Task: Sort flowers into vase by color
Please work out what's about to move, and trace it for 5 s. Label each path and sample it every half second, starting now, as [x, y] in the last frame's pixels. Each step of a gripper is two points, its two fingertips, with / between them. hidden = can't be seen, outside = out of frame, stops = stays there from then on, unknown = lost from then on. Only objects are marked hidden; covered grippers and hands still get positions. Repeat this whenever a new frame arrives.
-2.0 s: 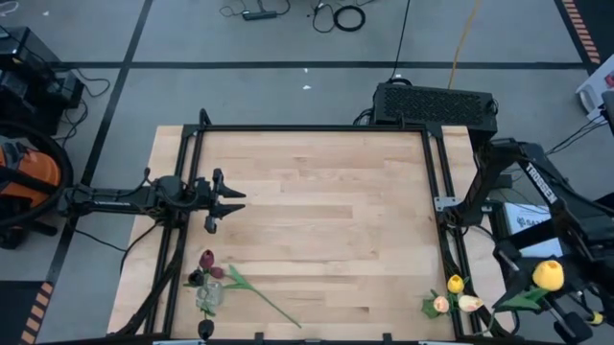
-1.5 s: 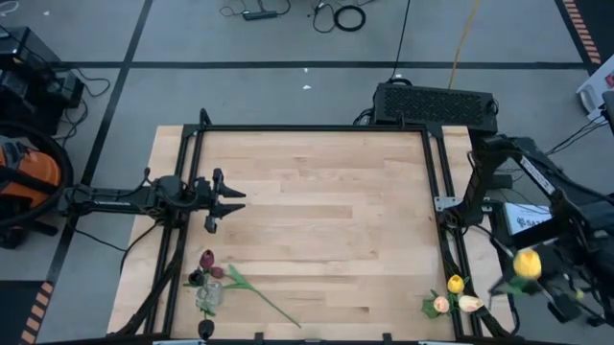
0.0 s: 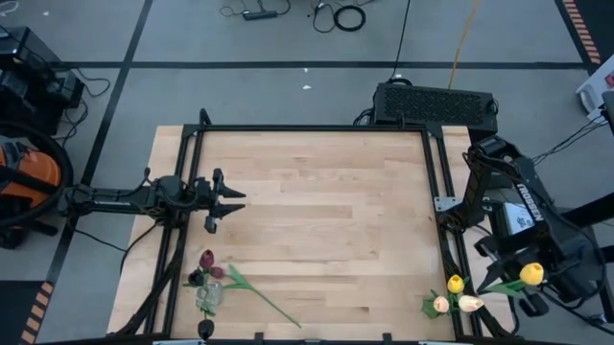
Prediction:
yellow tulip: [511, 286] [496, 286] [487, 286] [481, 288] [478, 287] stops
robot's right gripper: [480, 293]/[480, 293] [470, 291]/[470, 291] [461, 292]/[461, 292] [461, 302]/[457, 296] [474, 310]/[464, 298] [468, 273]/[460, 264] [457, 246]/[453, 241] [458, 215]/[457, 212] [438, 207]/[438, 206] [351, 212]/[351, 211] [295, 221]/[296, 219]

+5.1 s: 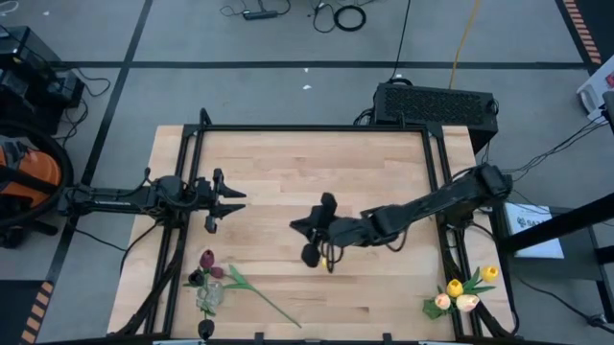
dark red tulip: [248, 287] [248, 287] [248, 287] [249, 286] [250, 285] [258, 273] [290, 240] [310, 220] [315, 203] [307, 182] [294, 167]
robot's left gripper: [246, 196]/[245, 206] [246, 196]/[245, 206] [246, 196]/[245, 206] [246, 196]/[245, 206] [246, 196]/[245, 206] [246, 196]/[245, 206] [246, 196]/[245, 206] [246, 196]/[245, 206] [246, 195]/[245, 204] [240, 171]/[241, 179] [256, 158]/[258, 167]
robot's right gripper: [290, 225]/[291, 223] [281, 251]/[282, 250] [253, 276]/[258, 265] [243, 288]/[250, 271] [255, 285]/[259, 273] [263, 274]/[263, 274] [299, 244]/[299, 244] [318, 213]/[318, 213] [303, 211]/[303, 211] [315, 182]/[315, 182] [295, 164]/[295, 164]

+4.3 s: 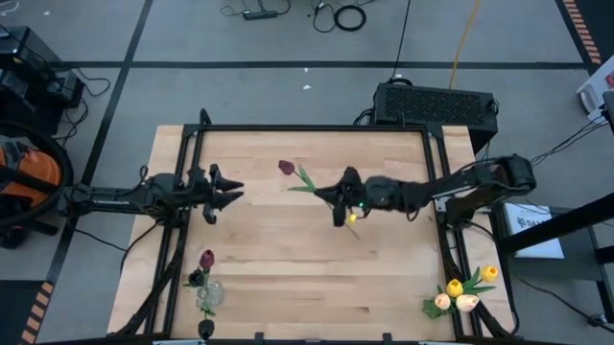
dark red tulip: [311, 189] [301, 172] [283, 160] [265, 147] [259, 147] [256, 157] [255, 159] [258, 158] [250, 153] [218, 149] [175, 150]
robot's left gripper: [245, 186]/[244, 194] [248, 163]/[249, 171] [263, 146]/[264, 155] [266, 149]/[267, 159] [268, 152]/[267, 162] [264, 148]/[264, 158] [266, 149]/[266, 159] [266, 154]/[266, 155] [260, 151]/[260, 152] [229, 146]/[229, 147] [190, 149]/[190, 150]
robot's right gripper: [314, 193]/[314, 193] [305, 175]/[305, 175] [279, 147]/[279, 147] [265, 151]/[265, 151] [265, 151]/[265, 151] [264, 161]/[264, 161] [263, 165]/[263, 164] [264, 166]/[264, 165] [277, 174]/[280, 162] [320, 193]/[330, 184] [319, 222]/[327, 217]

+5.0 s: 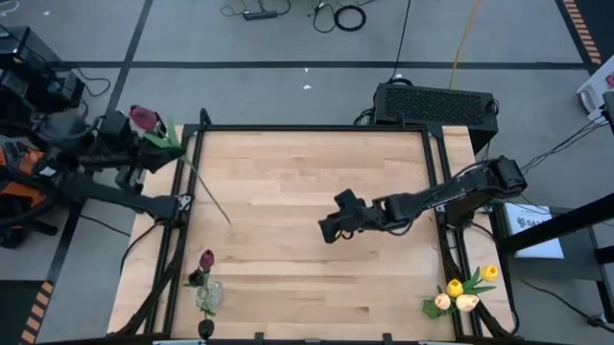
dark red tulip: [175, 150] [196, 170] [149, 212] [110, 251] [106, 271] [139, 267] [162, 267] [168, 268] [172, 270] [176, 275] [178, 280]
robot's left gripper: [190, 149]/[190, 150] [211, 170]/[211, 171] [179, 212]/[179, 213] [126, 243]/[125, 244] [122, 273]/[121, 274] [148, 272]/[147, 272] [172, 264]/[172, 265] [173, 260]/[173, 261] [181, 261]/[181, 262] [182, 270]/[181, 273] [185, 276]/[184, 279]
robot's right gripper: [319, 222]/[327, 217] [319, 240]/[326, 234] [320, 243]/[327, 236] [320, 243]/[326, 236] [318, 229]/[326, 225] [316, 229]/[323, 226] [313, 229]/[320, 226] stops

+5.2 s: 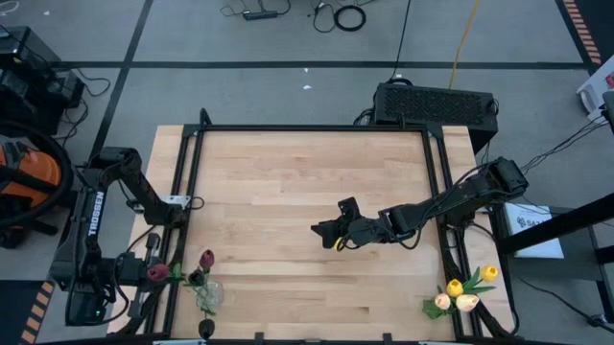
dark red tulip: [179, 282] [185, 285] [187, 287] [186, 287] [184, 288] [182, 284] [181, 284] [183, 278] [191, 270] stops
robot's left gripper: [186, 275]/[185, 279] [191, 277]/[191, 281] [194, 280]/[194, 284] [194, 280]/[194, 285] [192, 274]/[191, 289] [181, 257]/[182, 271] [174, 262]/[172, 276] [178, 241]/[175, 254] [194, 203]/[192, 216] [198, 197]/[196, 210] [232, 211]/[232, 227]

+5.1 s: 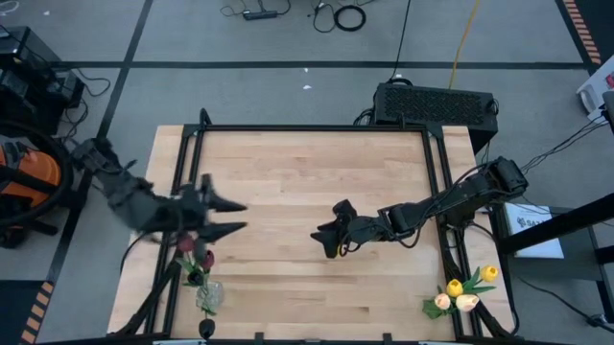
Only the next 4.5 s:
robot's left gripper: [245, 207]/[245, 223] [279, 180]/[279, 195] [246, 172]/[246, 184] [230, 180]/[230, 191] [233, 189]/[233, 199] [236, 198]/[236, 199] [240, 207]/[240, 207] stops
robot's right gripper: [311, 235]/[317, 228] [311, 237]/[317, 230] [311, 237]/[317, 230] [310, 232]/[317, 226] [314, 228]/[315, 227] [312, 216]/[312, 216] [311, 214]/[311, 214] [327, 195]/[327, 195] [372, 191]/[372, 191] [379, 193]/[379, 193]

